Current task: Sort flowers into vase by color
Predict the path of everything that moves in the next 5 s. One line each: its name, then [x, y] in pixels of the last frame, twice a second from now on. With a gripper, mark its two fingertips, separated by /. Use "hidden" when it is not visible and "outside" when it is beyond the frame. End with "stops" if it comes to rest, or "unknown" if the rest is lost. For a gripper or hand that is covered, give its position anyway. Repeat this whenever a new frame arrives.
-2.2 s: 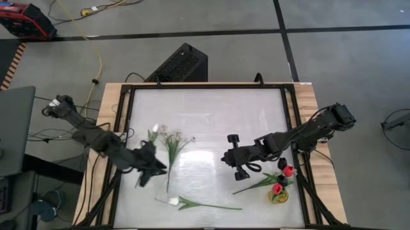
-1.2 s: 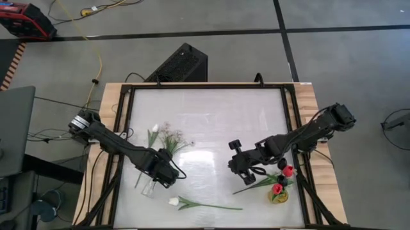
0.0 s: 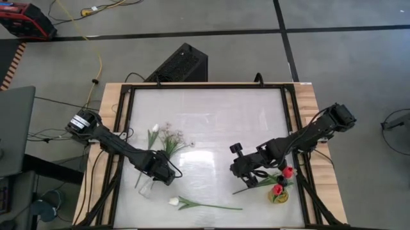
clear glass vase: [152, 181] [163, 167] [165, 148] [158, 141] [166, 146] [180, 153] [170, 141] [174, 144] [175, 145] stops
white daisy sprig: [170, 148] [180, 138] [180, 118] [168, 109] [183, 122] [202, 137] [178, 127] [187, 131] [189, 132] [186, 131] [183, 130]
robot's left gripper: [159, 168]/[165, 172] [174, 156]/[179, 162] [172, 131]/[179, 136] [168, 126]/[175, 133] [165, 126]/[172, 131] [192, 140]/[195, 148] [178, 131]/[179, 140] [179, 135]/[180, 143] [183, 135]/[184, 144] stops
robot's right gripper: [231, 170]/[231, 169] [231, 170]/[230, 169] [231, 170]/[230, 169] [229, 167]/[229, 166] [227, 165]/[227, 165] [226, 163]/[226, 163] [227, 166]/[227, 165] [222, 161]/[222, 160] stops

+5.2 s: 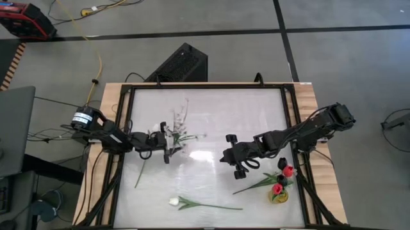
white daisy sprig: [266, 182] [266, 182] [266, 182] [266, 182] [266, 182] [266, 182] [266, 182] [265, 178] [254, 157] [231, 130] [215, 147]
yellow vase with red and black tulips: [280, 185] [280, 185] [280, 185] [280, 185] [280, 186] [281, 189] [282, 191] [282, 192] [282, 192] [282, 192] [283, 196]
robot's left gripper: [184, 135]/[185, 147] [182, 137]/[184, 149] [177, 137]/[178, 149] [172, 138]/[174, 149] [155, 145]/[159, 156] [158, 149]/[163, 160] [161, 154]/[165, 165] [160, 155]/[164, 167] [157, 162]/[160, 173] [173, 173]/[174, 181] [186, 176]/[189, 184]
robot's right gripper: [221, 161]/[221, 161] [221, 163]/[221, 162] [222, 163]/[222, 163] [223, 165]/[223, 165] [243, 171]/[243, 170] [251, 183]/[250, 178] [250, 190]/[249, 181] [256, 186]/[255, 180] [244, 157]/[244, 157] [220, 142]/[220, 142] [207, 164]/[207, 164]

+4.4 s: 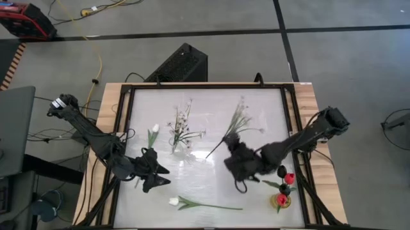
white daisy sprig: [235, 127] [217, 145] [211, 148] [208, 148] [206, 148] [204, 148] [171, 134] [143, 122] [143, 121] [156, 123] [159, 124]
robot's left gripper: [170, 173]/[171, 182] [183, 175]/[186, 182] [196, 172]/[199, 179] [198, 174]/[200, 179] [199, 177]/[199, 177] [195, 178]/[195, 178] [171, 162]/[171, 162] [159, 139]/[159, 140] [167, 137]/[167, 137] [174, 138]/[174, 138] [174, 135]/[174, 136]
robot's right gripper: [224, 138]/[224, 138] [209, 162]/[209, 162] [202, 167]/[202, 167] [200, 166]/[199, 166] [201, 170]/[200, 170] [207, 176]/[204, 173] [212, 171]/[210, 162] [219, 168]/[217, 159] [215, 167]/[213, 158] stops

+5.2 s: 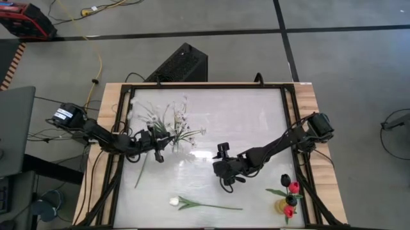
white daisy sprig: [158, 123] [167, 132] [167, 132] stops
white tulip: [148, 151] [148, 151] [148, 151] [148, 151] [148, 151] [149, 146] [151, 141] [152, 135] [146, 115] [137, 91] [145, 112]
robot's left gripper: [174, 134]/[175, 136] [173, 134]/[175, 143] [171, 135]/[174, 144] [167, 140]/[169, 151] [148, 151]/[152, 159] [143, 152]/[149, 159] [144, 155]/[147, 158] [147, 145]/[147, 145] [148, 118]/[148, 118] [141, 106]/[141, 106] [154, 127]/[154, 127]

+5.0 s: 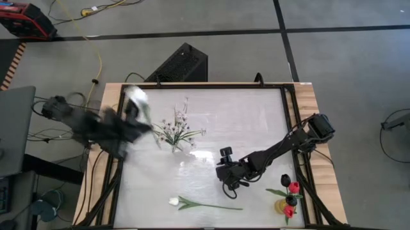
white tulip: [145, 112] [167, 158] [166, 146] [167, 139] [170, 138] [172, 128] [173, 117] [174, 110] [174, 109] [173, 110] [172, 113]
robot's left gripper: [154, 127]/[154, 127] [176, 156]/[176, 156] [169, 146]/[169, 146] [171, 141]/[171, 141] [174, 141]/[174, 141] [170, 131]/[173, 136] [163, 132]/[167, 139] [162, 144]/[165, 152] [153, 152]/[156, 160] [160, 151]/[163, 157] [163, 154]/[165, 161]
robot's right gripper: [219, 171]/[217, 164] [220, 175]/[218, 168] [218, 173]/[217, 166] [218, 173]/[217, 166] [218, 173]/[217, 166] [218, 174]/[217, 167] [218, 174]/[217, 167] [220, 175]/[218, 168] [212, 134]/[212, 130] [196, 84]/[196, 84] [175, 89]/[175, 89]

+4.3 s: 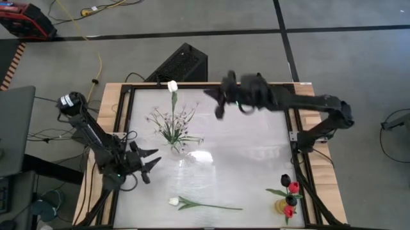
white tulip: [174, 109] [173, 112] [171, 115] [170, 118] [170, 129] stops
robot's left gripper: [159, 151]/[161, 158] [163, 154]/[165, 161] [163, 154]/[165, 161] [163, 155]/[165, 162] [163, 155]/[165, 162] [163, 156]/[165, 163] [169, 166]/[169, 174] [173, 177]/[171, 186] [174, 178]/[172, 187] [177, 175]/[175, 183] [178, 174]/[176, 183]
robot's right gripper: [204, 93]/[204, 93] [181, 87]/[181, 87] [177, 93]/[178, 93] [180, 95]/[180, 95] [170, 102]/[170, 102] [177, 104]/[177, 104] [207, 181]/[207, 180] [216, 209]/[216, 207] [224, 207]/[224, 198] [226, 207]/[226, 199] [224, 204]/[224, 196]

